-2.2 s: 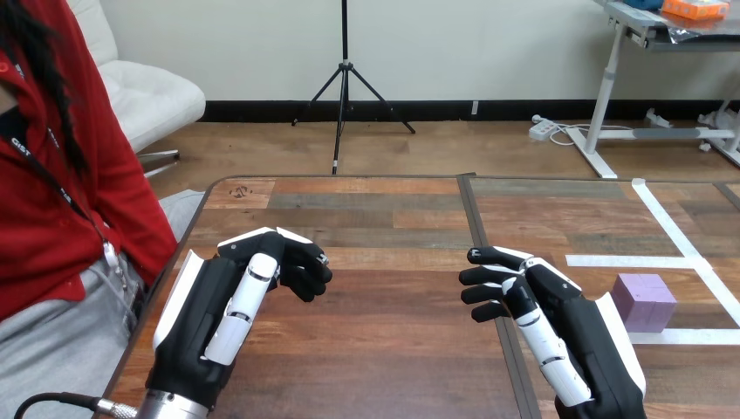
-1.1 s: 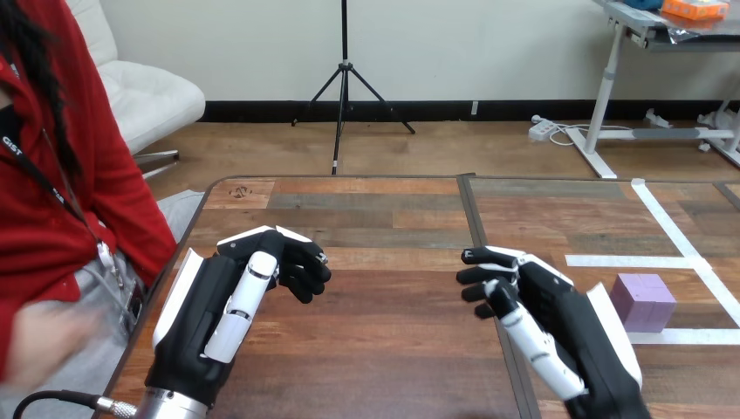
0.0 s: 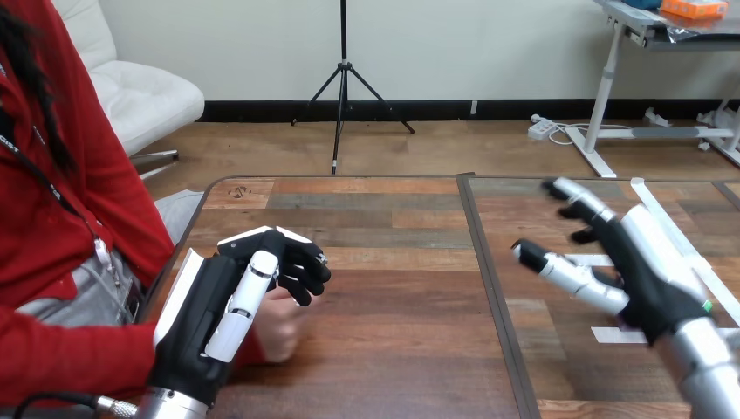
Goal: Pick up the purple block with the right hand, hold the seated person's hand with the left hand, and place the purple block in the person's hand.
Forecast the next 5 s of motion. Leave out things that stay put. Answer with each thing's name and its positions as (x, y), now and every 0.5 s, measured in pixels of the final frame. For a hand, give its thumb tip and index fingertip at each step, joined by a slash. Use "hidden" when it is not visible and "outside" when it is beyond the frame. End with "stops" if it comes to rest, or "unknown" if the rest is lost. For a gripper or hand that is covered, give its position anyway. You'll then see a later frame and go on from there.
right robot hand: (516, 247)/(545, 184) (528, 242)/(578, 170) (546, 256)/(601, 180) (567, 280)/(619, 205) (588, 305)/(636, 231) (605, 330)/(647, 256) (614, 344)/(653, 269) (620, 348)/(657, 271) (627, 347)/(657, 260) (626, 343)/(661, 253) (624, 341)/(660, 249)
person's hand: (303, 289)/(317, 297) (308, 287)/(324, 288) stops

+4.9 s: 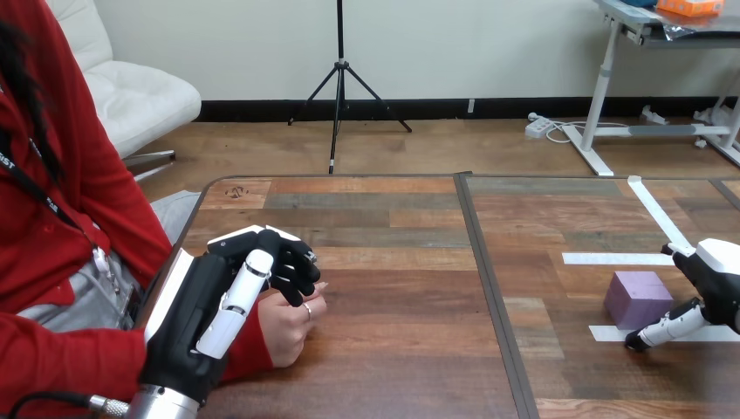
right robot hand: (626, 341)/(663, 249) (617, 339)/(649, 248) (609, 336)/(636, 248) (603, 329)/(625, 248) (601, 315)/(617, 249) (599, 309)/(610, 259) (598, 309)/(603, 276) (598, 315)/(601, 285) (597, 325)/(602, 284) (593, 332)/(603, 279) (587, 329)/(603, 273)

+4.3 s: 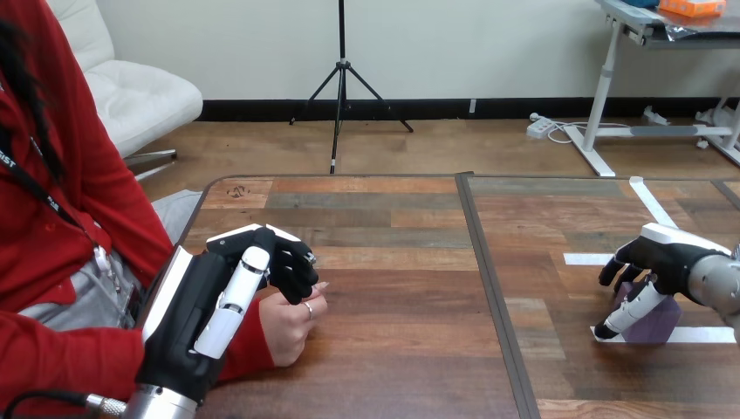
right robot hand: (595, 333)/(602, 281) (590, 330)/(603, 275) (584, 327)/(603, 269) (582, 326)/(603, 265) (584, 326)/(602, 264) (587, 330)/(605, 266) (607, 332)/(617, 267) (624, 326)/(628, 261) (641, 321)/(638, 254) (644, 323)/(639, 253) (645, 327)/(638, 254)

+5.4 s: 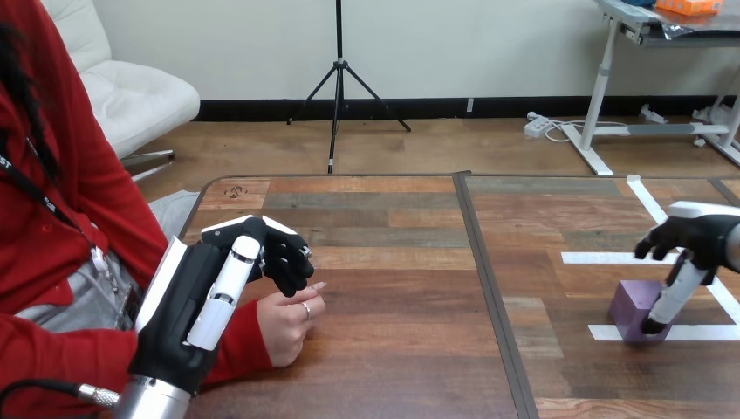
purple block: (643, 310) (645, 311) (645, 311) (645, 311) (645, 312) (646, 313) (646, 315) (647, 318) (643, 316) (629, 299) (613, 277)
left robot hand: (254, 222)/(309, 253) (253, 222)/(308, 253) (253, 222)/(308, 253) (253, 222)/(308, 253) (253, 222)/(308, 253) (253, 222)/(307, 253) (252, 222)/(307, 253) (251, 221)/(305, 253) (251, 221)/(304, 252) (269, 239)/(302, 252) (291, 262)/(300, 252)
right robot hand: (645, 330)/(637, 255) (631, 337)/(619, 263) (625, 341)/(612, 270) (623, 344)/(611, 274) (627, 350)/(613, 281) (632, 353)/(619, 284) (636, 354)/(624, 287) (642, 351)/(631, 289) (635, 349)/(627, 287) (621, 332)/(615, 269) (605, 310)/(601, 249)

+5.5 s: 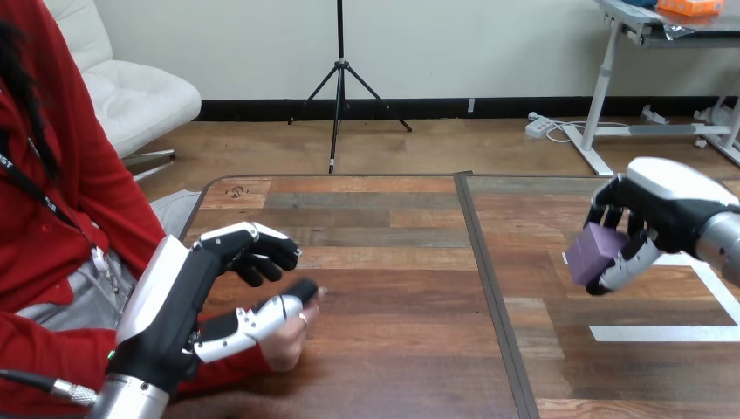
left robot hand: (313, 285)/(298, 252) (307, 314)/(291, 257) (300, 343)/(284, 262) (294, 372)/(277, 267) (277, 384)/(269, 275) (264, 392)/(264, 285) (260, 389)/(261, 292) (260, 383)/(260, 297) (266, 372)/(262, 299) (270, 364)/(263, 300) (271, 361)/(263, 299)
person's hand: (310, 291)/(326, 291) (317, 297)/(333, 297) (324, 304)/(339, 304) (331, 311)/(346, 311) (341, 315)/(356, 316) (347, 318)/(363, 321) (351, 322)/(367, 325) (354, 325)/(370, 328) (355, 325)/(372, 329) (355, 321)/(373, 327) (353, 314)/(373, 320)

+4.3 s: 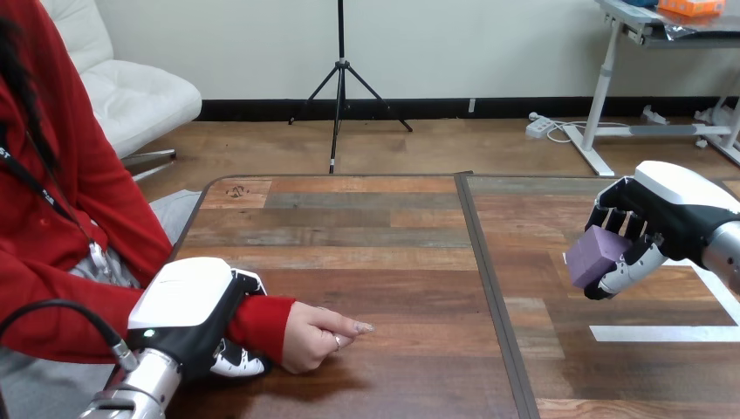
purple block: (598, 258) (597, 257) (594, 253) (582, 239) (564, 223) (540, 215) (518, 215) (502, 215) (483, 219) (464, 227) (442, 232)
left robot hand: (269, 365)/(264, 300) (271, 362)/(263, 299) (272, 360)/(262, 298) (272, 360)/(261, 298) (272, 361)/(262, 297) (278, 353)/(269, 290) (289, 340)/(275, 278) (302, 328)/(288, 264) (314, 311)/(299, 249) (327, 295)/(311, 234) (336, 285)/(318, 223)
right robot hand: (586, 293)/(587, 231) (585, 292)/(587, 230) (581, 289)/(584, 226) (568, 275)/(573, 212) (549, 259)/(556, 195) (526, 253)/(531, 186) (505, 253)/(508, 186) (489, 255)/(489, 186) (471, 258)/(468, 191) (452, 265)/(449, 198) (432, 270)/(427, 201)
person's hand: (356, 324)/(373, 330) (354, 317)/(373, 323) (350, 310)/(373, 316) (339, 301)/(372, 312) (339, 299)/(373, 311) (359, 290)/(387, 313) (380, 272)/(407, 313) (390, 244)/(430, 316) (404, 230)/(446, 310) (416, 213)/(454, 301) (424, 205)/(460, 302)

